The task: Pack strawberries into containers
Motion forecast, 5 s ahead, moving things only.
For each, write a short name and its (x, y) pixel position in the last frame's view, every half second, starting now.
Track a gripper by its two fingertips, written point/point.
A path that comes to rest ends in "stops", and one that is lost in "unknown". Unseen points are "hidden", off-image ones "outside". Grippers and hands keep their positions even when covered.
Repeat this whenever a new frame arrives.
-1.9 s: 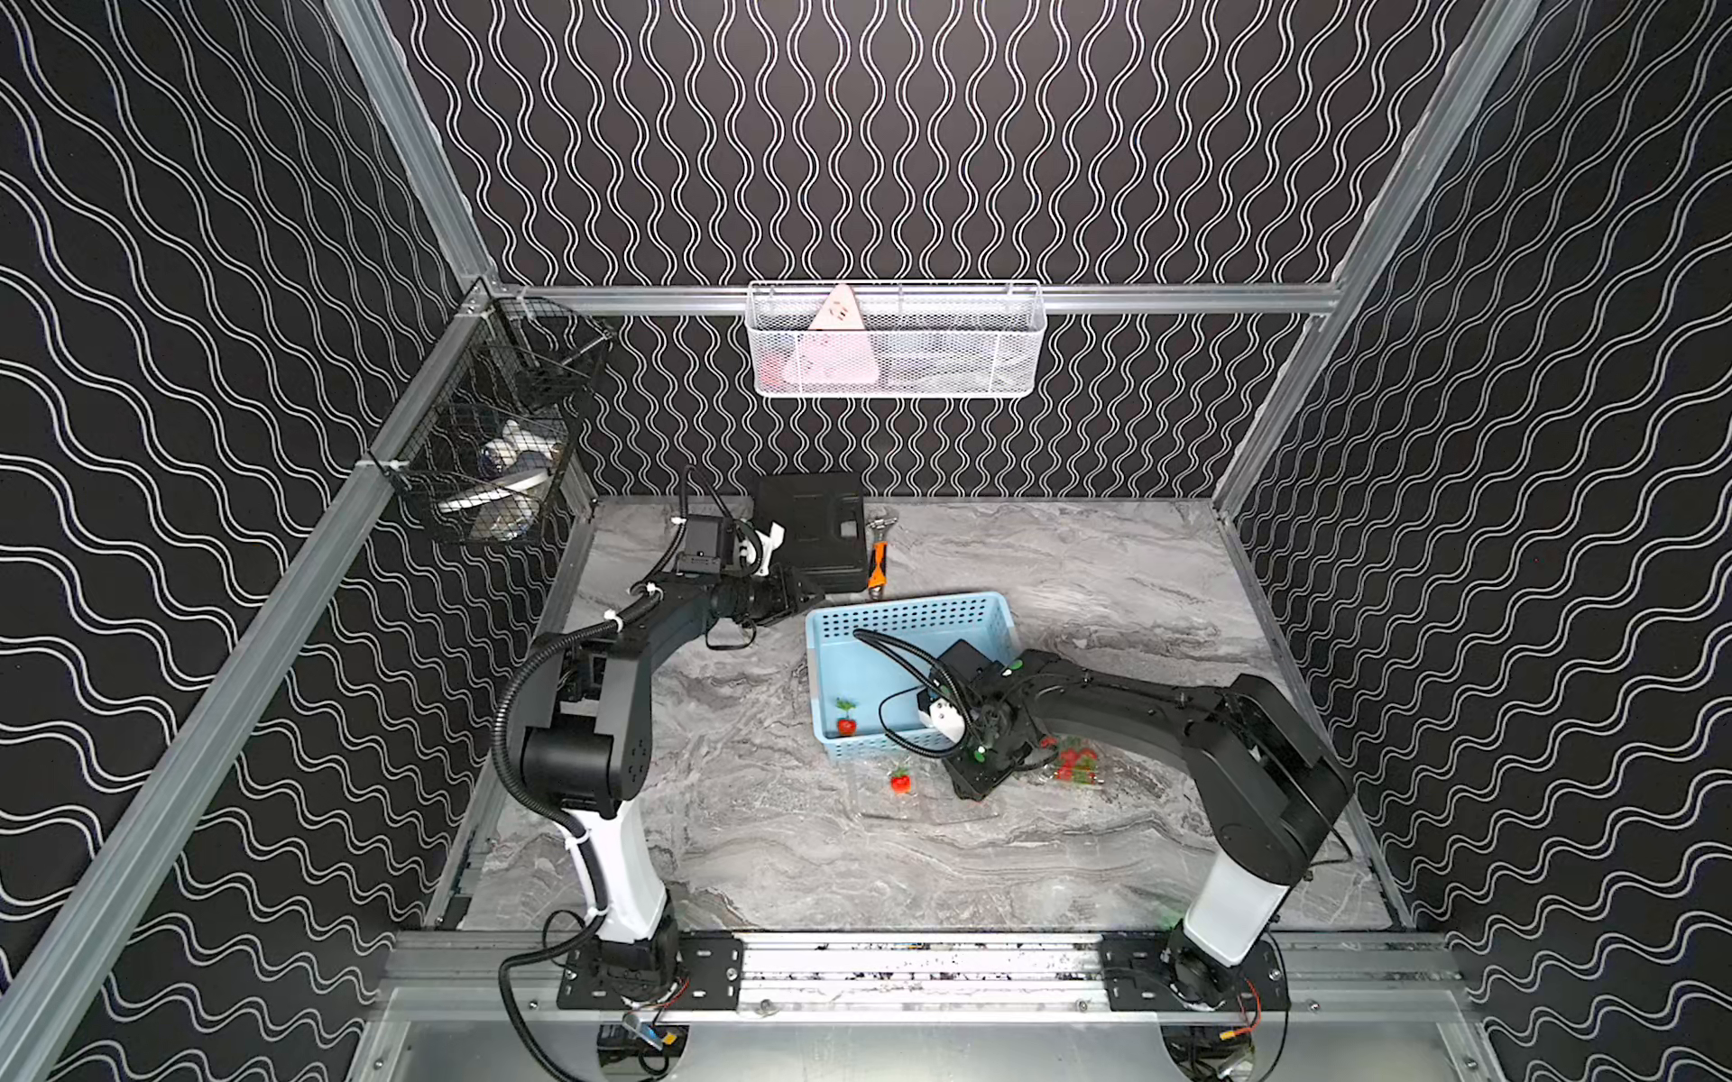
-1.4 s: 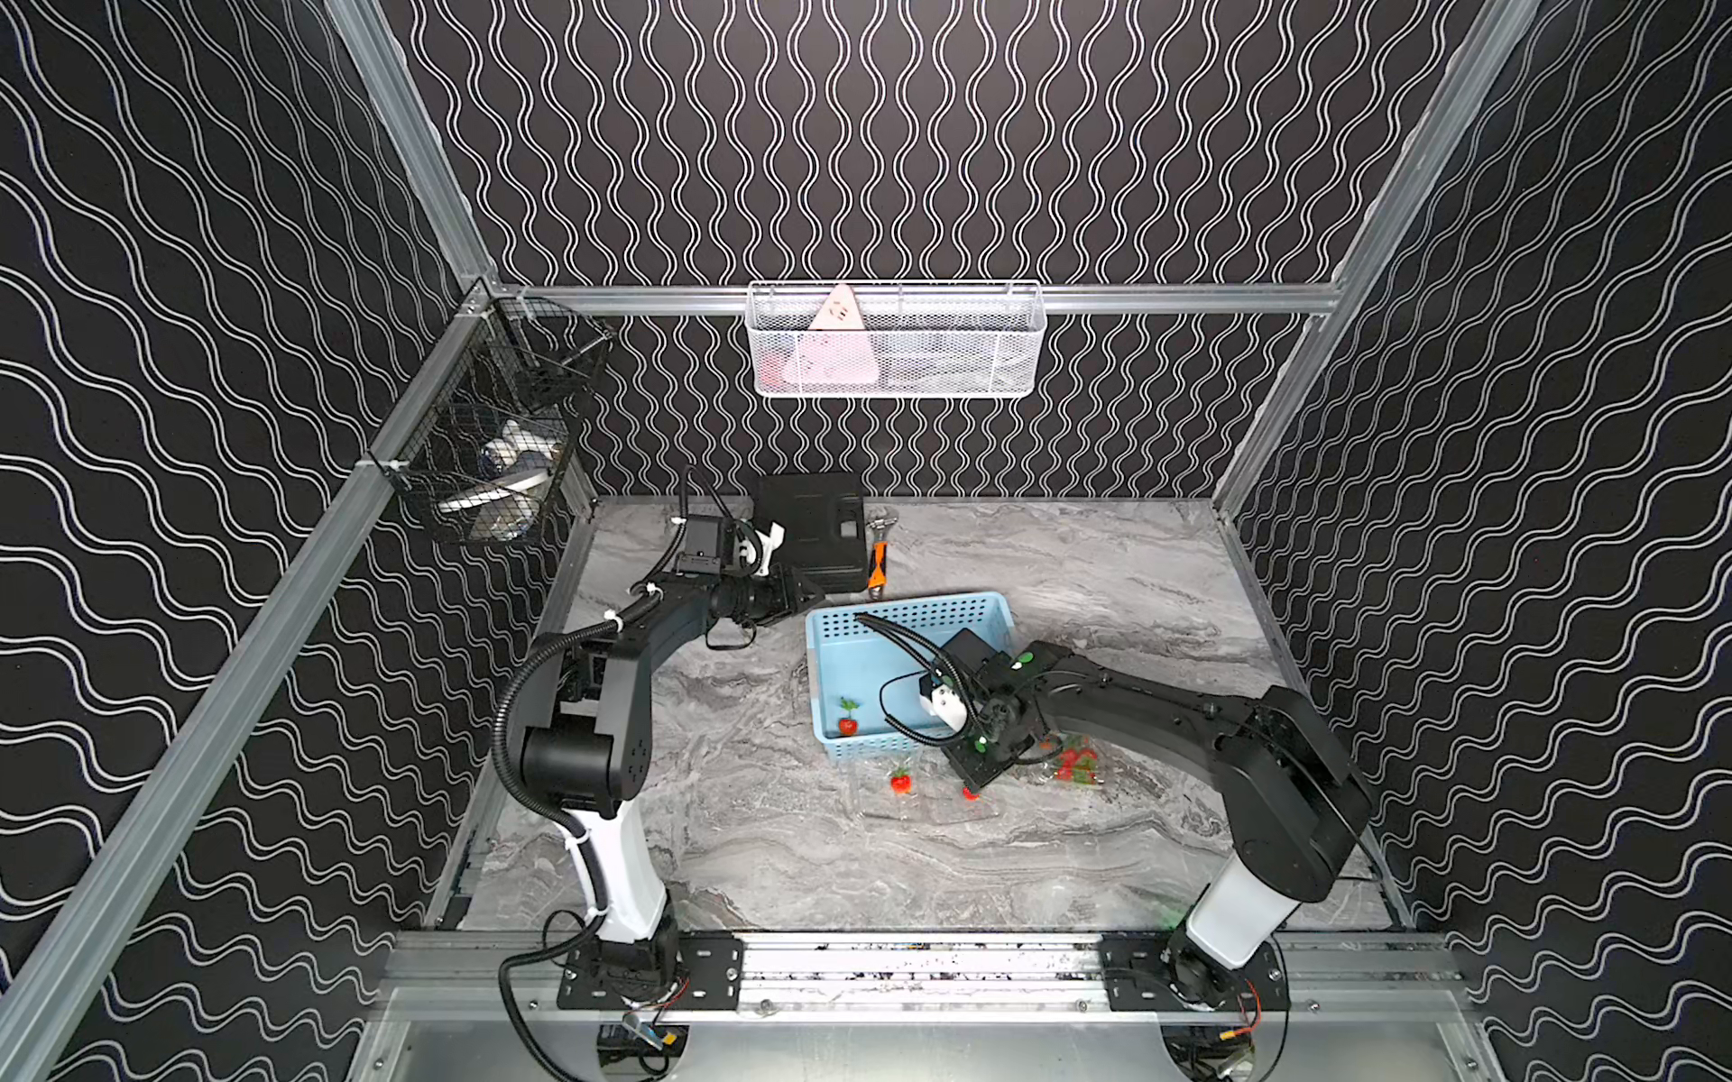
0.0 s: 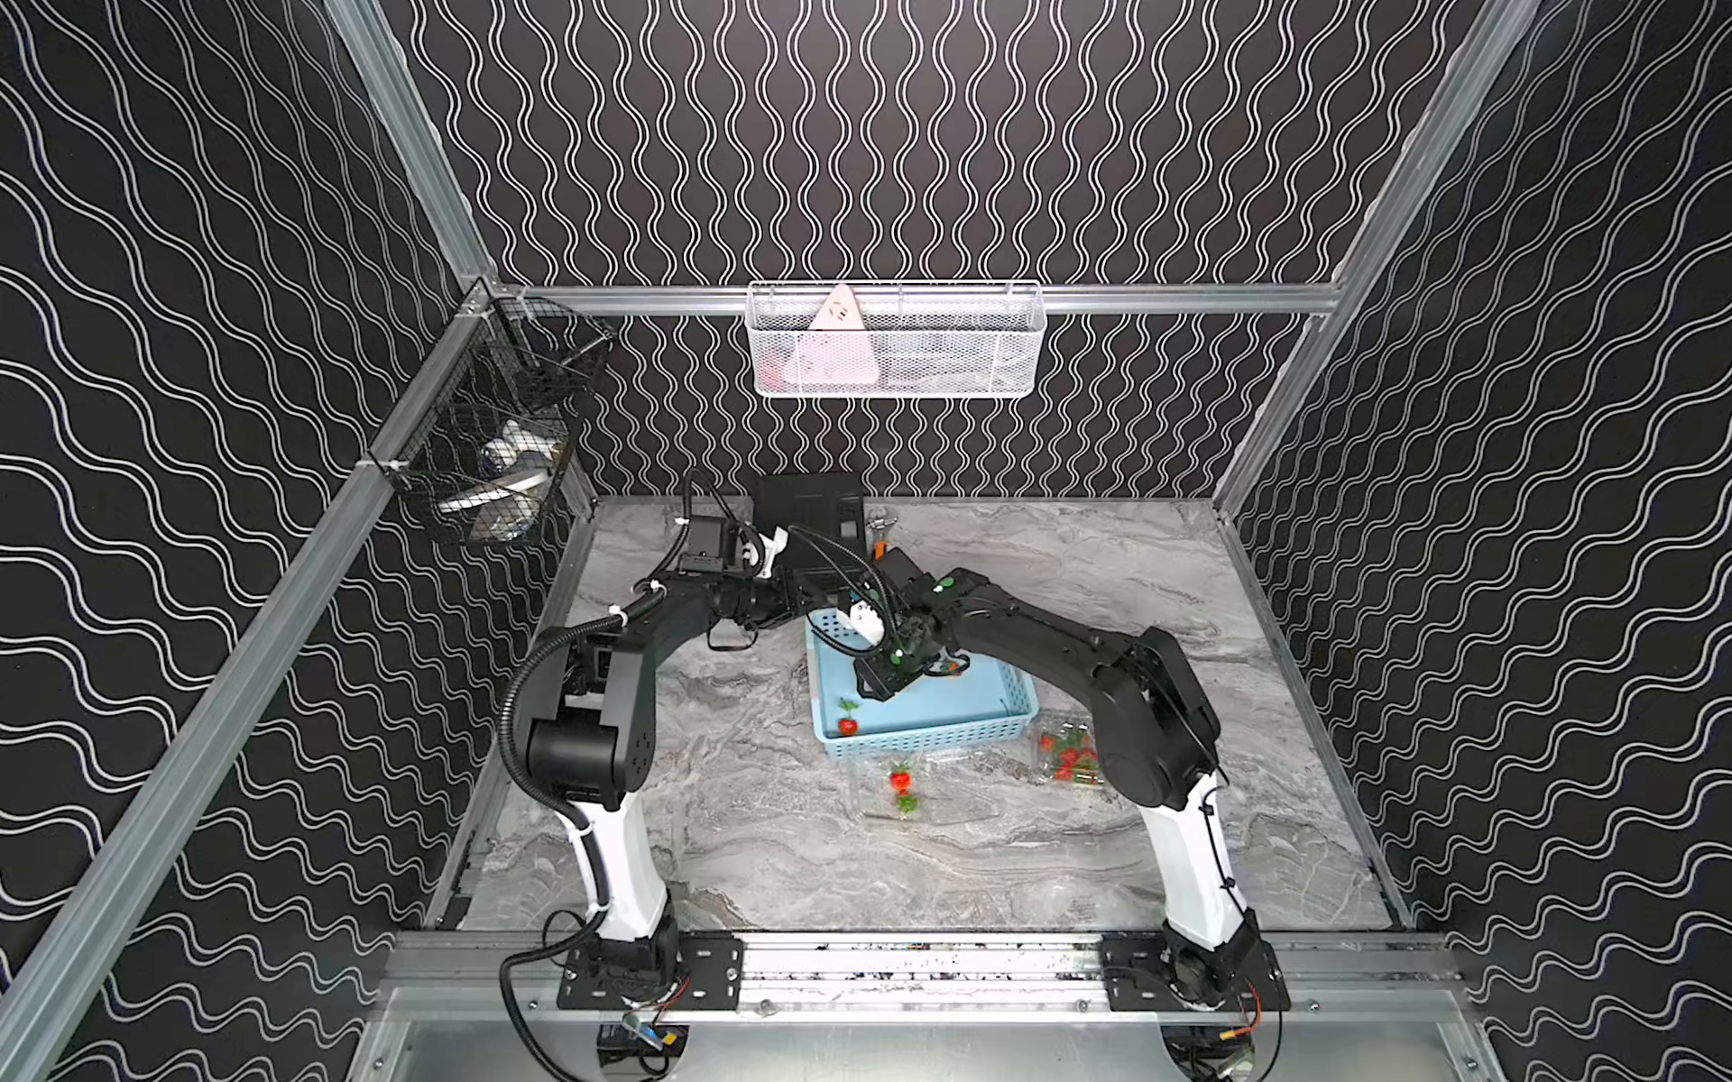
red strawberry: (847, 725) (850, 723) (853, 721) (855, 720) (855, 720) (855, 717) (855, 692) (867, 659) (902, 769) (906, 809) (904, 814)
robot's left gripper: (814, 604)/(826, 599) (812, 609)/(825, 603) (773, 606)/(792, 596) (807, 651)/(825, 644) stops
robot's right gripper: (862, 692)/(885, 675) (849, 718)/(872, 702) (845, 707)/(859, 697) (863, 667)/(867, 664) (871, 694)/(889, 684) (861, 717)/(874, 713) (863, 688)/(863, 688) (873, 650)/(874, 650) (919, 779)/(919, 779) (893, 786)/(913, 773) (868, 681)/(891, 669)

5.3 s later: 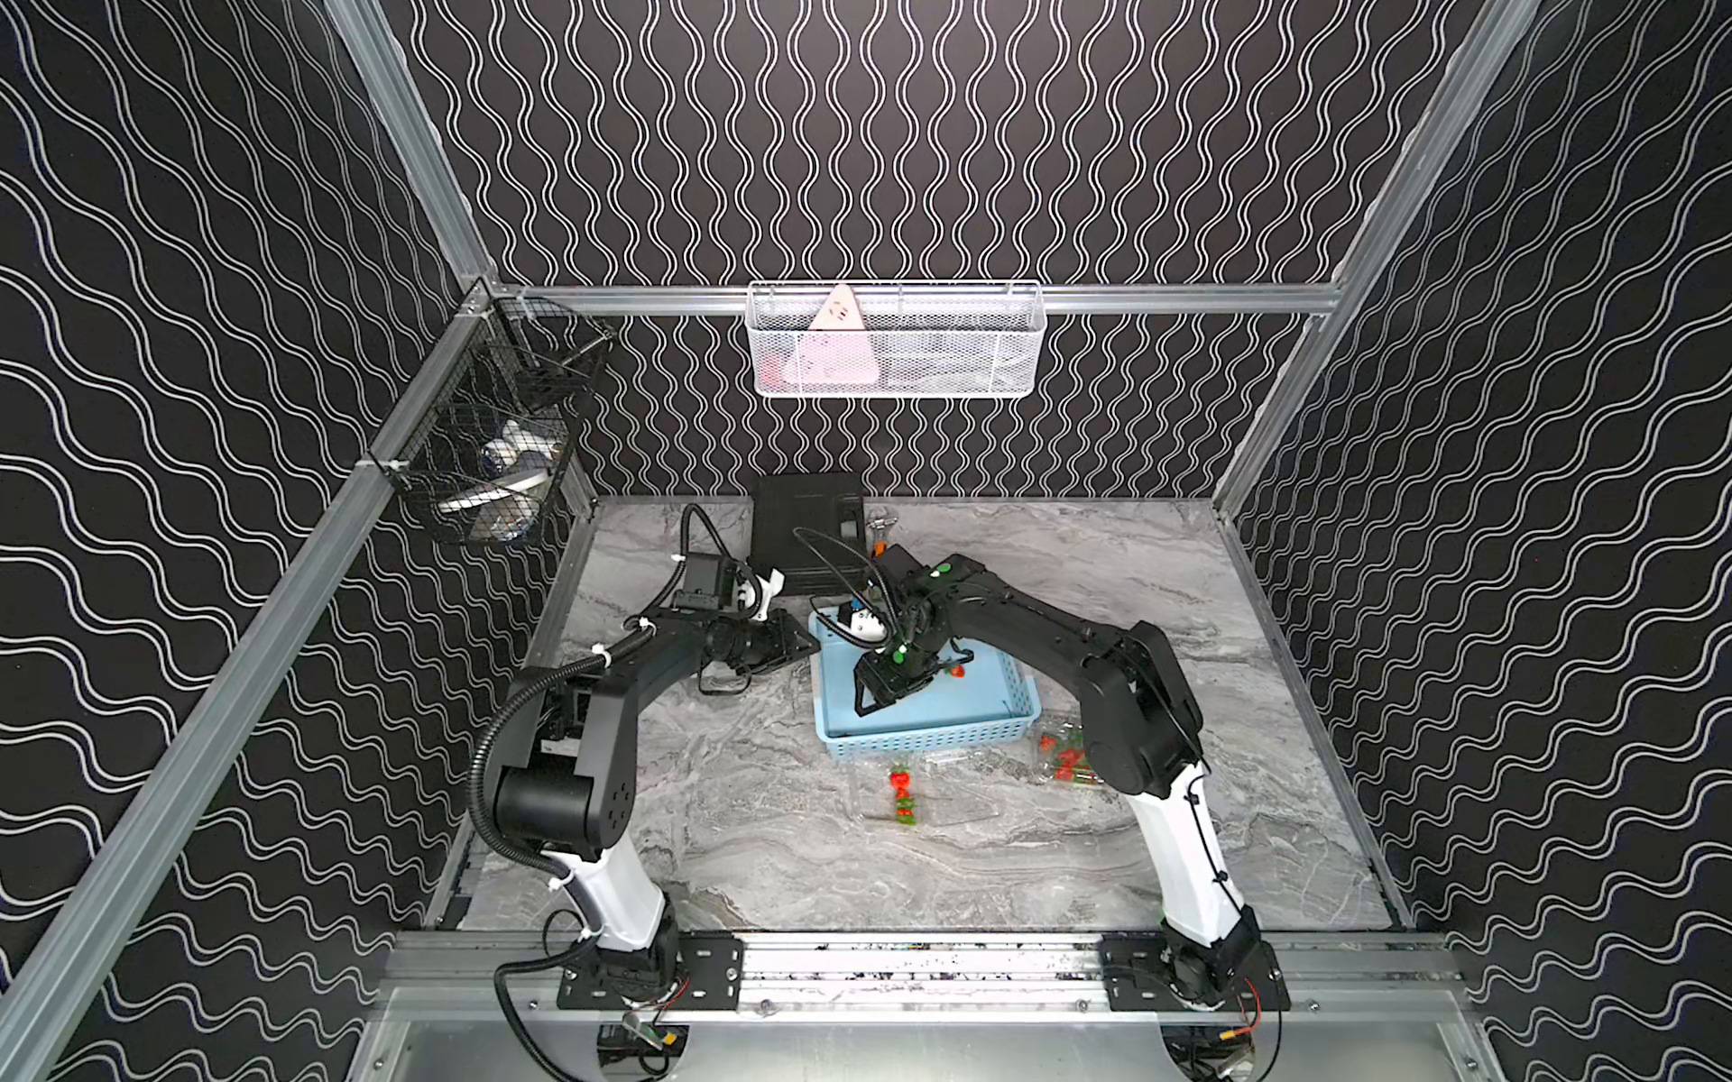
red strawberry: hidden hidden hidden (856, 687) (868, 723) (877, 789) (888, 805) stops
red strawberry: (953, 668) (953, 668) (953, 668) (953, 668) hidden hidden (953, 668) (953, 668) (956, 670) (940, 700) (907, 745)
robot's right gripper: (860, 712)/(881, 700) (849, 742)/(868, 733) (856, 732)/(857, 731) (871, 676)/(872, 676) (896, 740)/(896, 740) (878, 782)/(895, 772) (923, 658)/(948, 649) (946, 667)/(972, 654) (943, 663)/(958, 655) (951, 648)/(952, 648) (910, 679)/(911, 679)

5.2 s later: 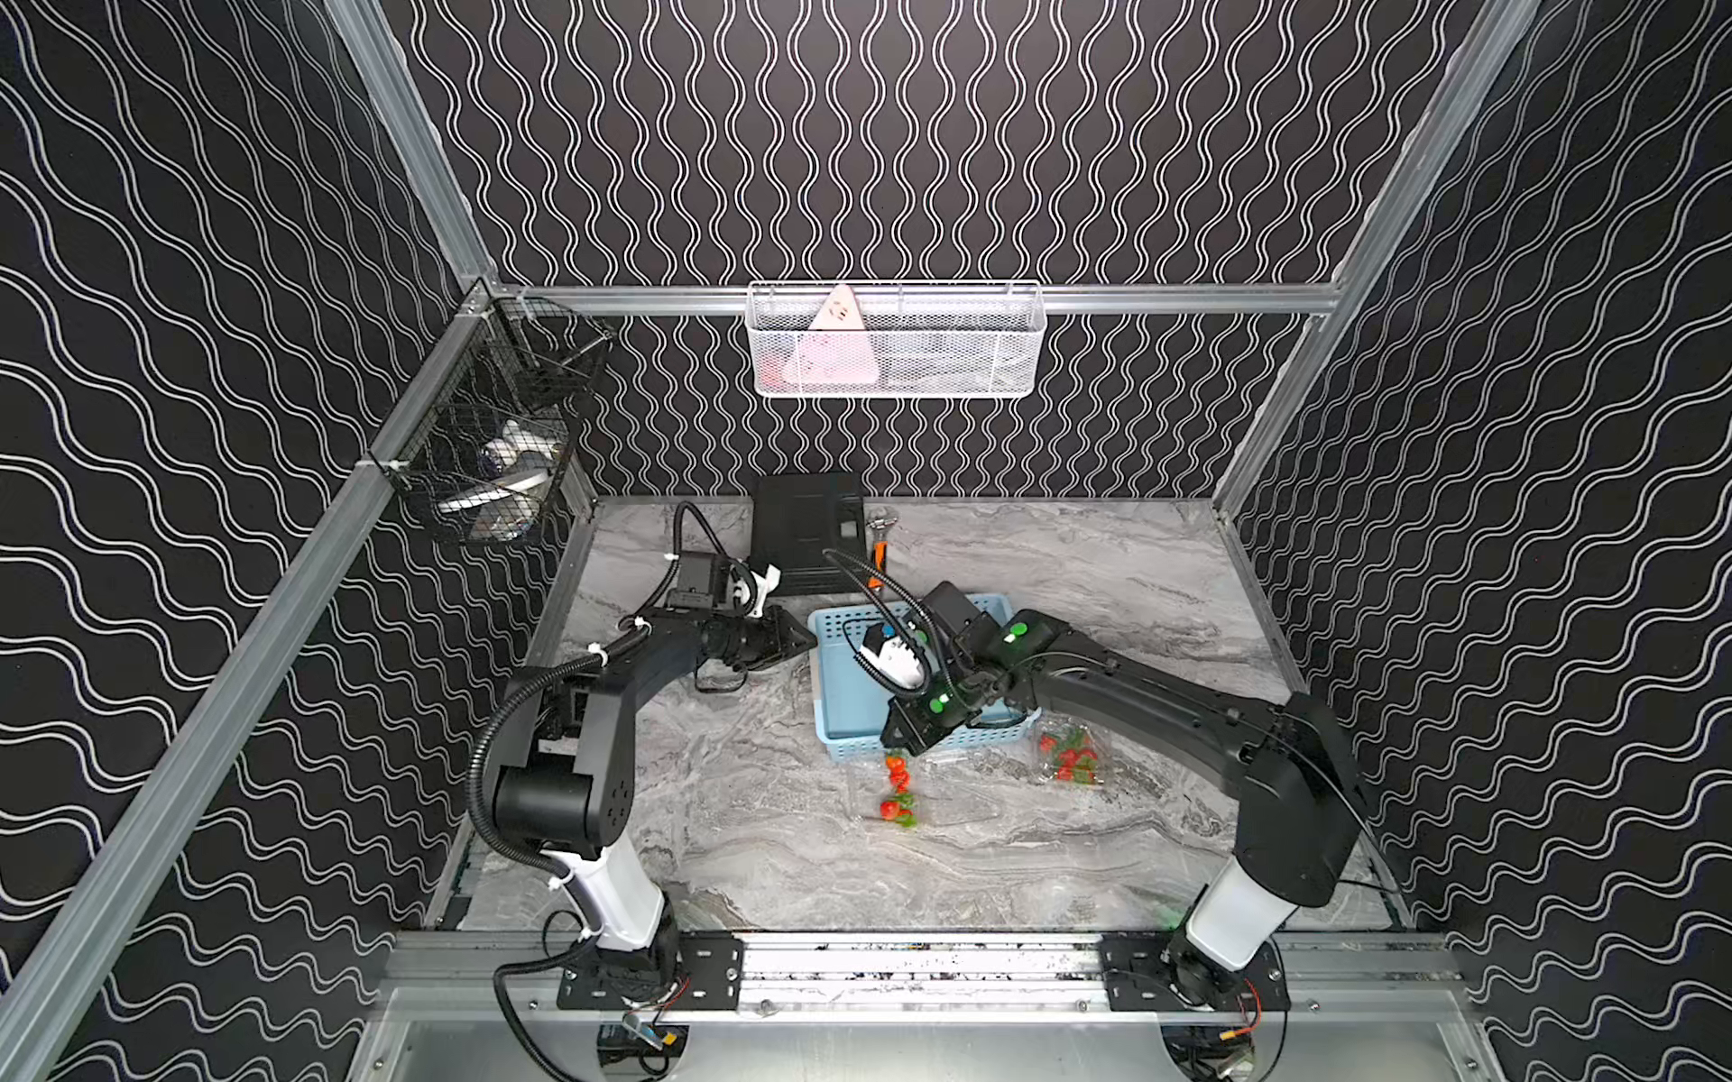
red strawberry: (893, 763) (883, 784) (888, 787) (888, 789) (888, 801) stops
robot's right gripper: (885, 741)/(886, 740) (861, 739)/(881, 726) (967, 651)/(993, 642) (982, 652)/(1010, 645) (982, 658)/(1010, 651) (980, 640)/(1008, 633) (919, 674)/(940, 665) (864, 691)/(883, 685) (848, 708)/(862, 705) (846, 707)/(848, 706) (856, 672)/(856, 672)

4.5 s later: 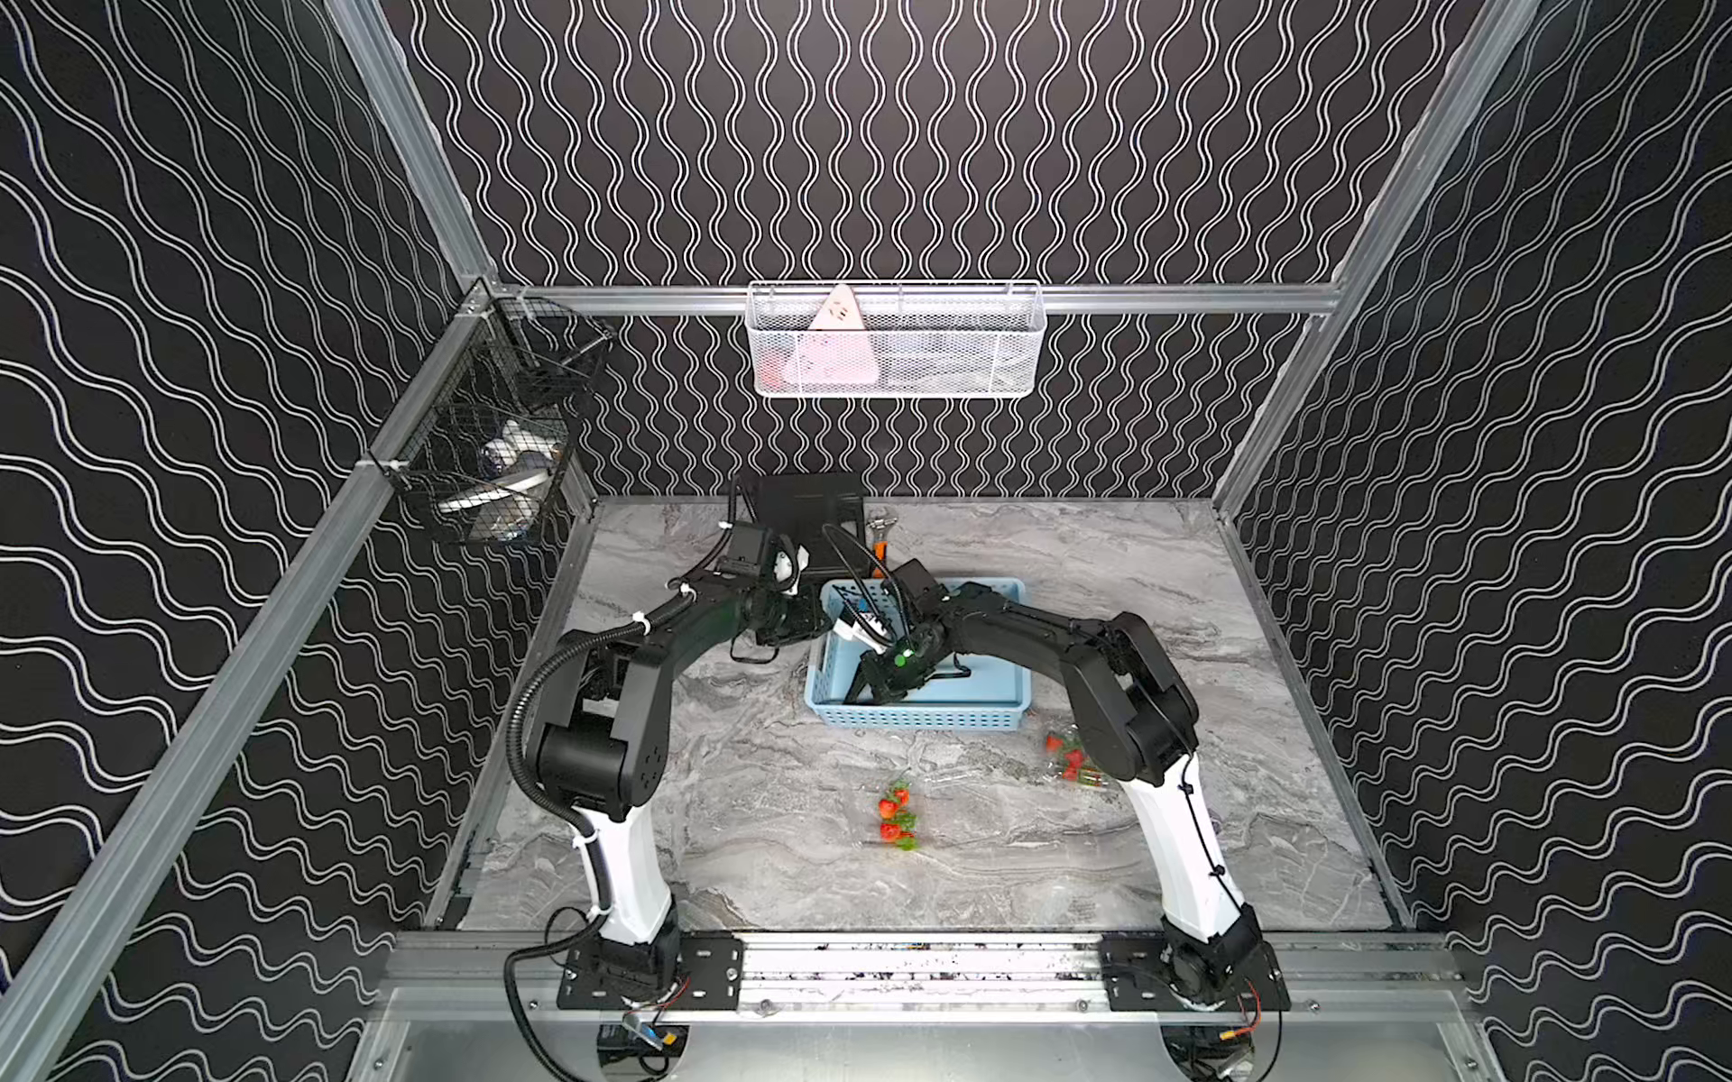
red strawberry: hidden (850, 663) (874, 712) (886, 800) (879, 814) (877, 811) (877, 811) (881, 811) stops
robot's left gripper: (823, 626)/(830, 624) (817, 622)/(830, 619) (790, 594)/(818, 585) (765, 643)/(796, 639) (763, 712)/(793, 708) (805, 745)/(834, 746) (839, 772)/(869, 779) (842, 795)/(869, 800) (841, 804)/(868, 809) (846, 805)/(872, 809) (856, 801)/(882, 805)
robot's right gripper: (846, 707)/(848, 706) (856, 672)/(856, 672) (891, 664)/(892, 664) (898, 799)/(899, 798) (874, 799)/(886, 791) (924, 755)/(952, 741) (991, 788)/(1022, 788) (982, 805)/(1012, 809) (971, 794)/(997, 798) (954, 772)/(976, 776) (922, 777)/(944, 778)

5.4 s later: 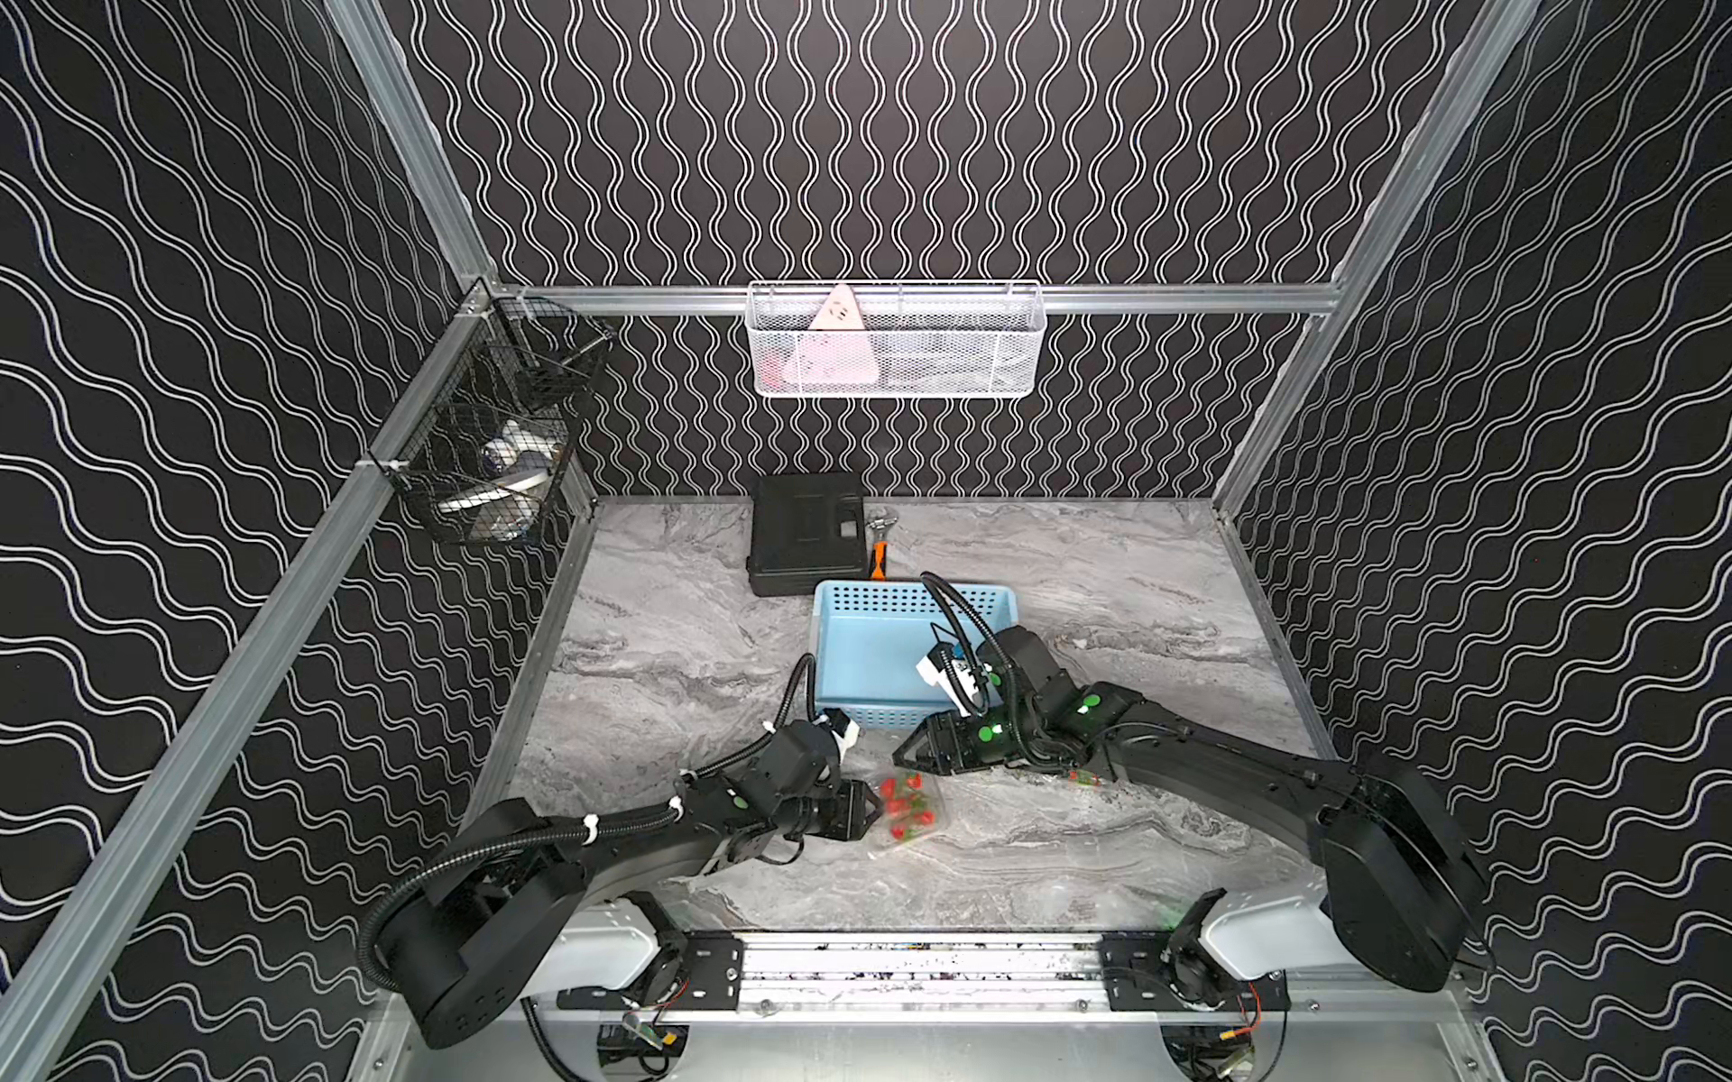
red strawberry: (912, 784) (926, 795) hidden (874, 787) hidden hidden hidden hidden hidden (888, 776) (888, 776)
red strawberry: (890, 787) (896, 790) (874, 787) (852, 794) stops
robot's left gripper: (859, 806)/(883, 810) (867, 800)/(891, 803) (834, 812)/(857, 815) (827, 809)/(849, 812) (808, 809)/(829, 810) (810, 829)/(831, 828) (817, 839)/(837, 838) (828, 835)/(846, 833) (835, 836)/(847, 835) (813, 785)/(843, 784) (716, 681)/(781, 667)
robot's right gripper: (896, 760)/(917, 758) (897, 787)/(919, 786) (892, 789)/(914, 788) (877, 784)/(900, 779) (871, 797)/(892, 789) (870, 804)/(883, 799) (866, 809)/(877, 803) (864, 810)/(876, 805) (864, 811)/(875, 806) (873, 756)/(899, 746) (1101, 612)/(1169, 635)

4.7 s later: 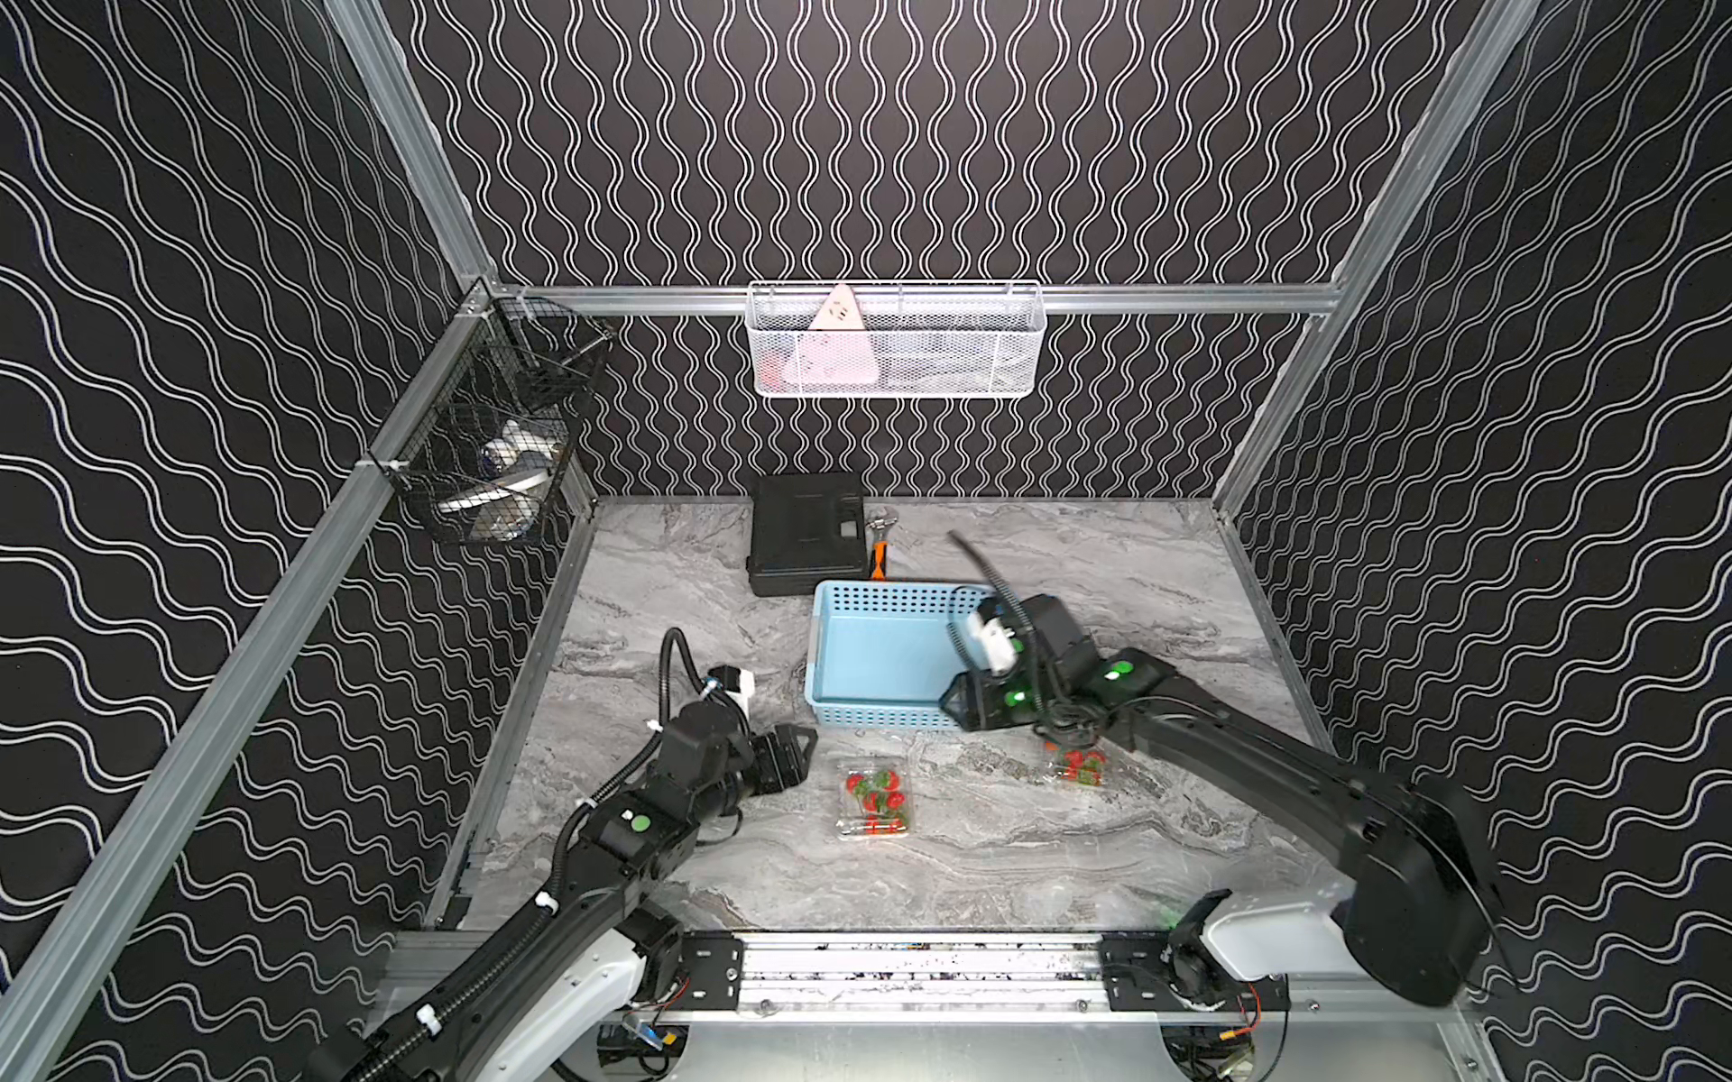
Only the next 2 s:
robot's left gripper: (773, 743)/(816, 735) (690, 653)/(758, 641) (679, 661)/(742, 661) (692, 651)/(755, 654) unknown
robot's right gripper: (942, 704)/(981, 699) (1174, 617)/(1239, 654) (1155, 644)/(1213, 675) (1128, 650)/(1188, 669) unknown

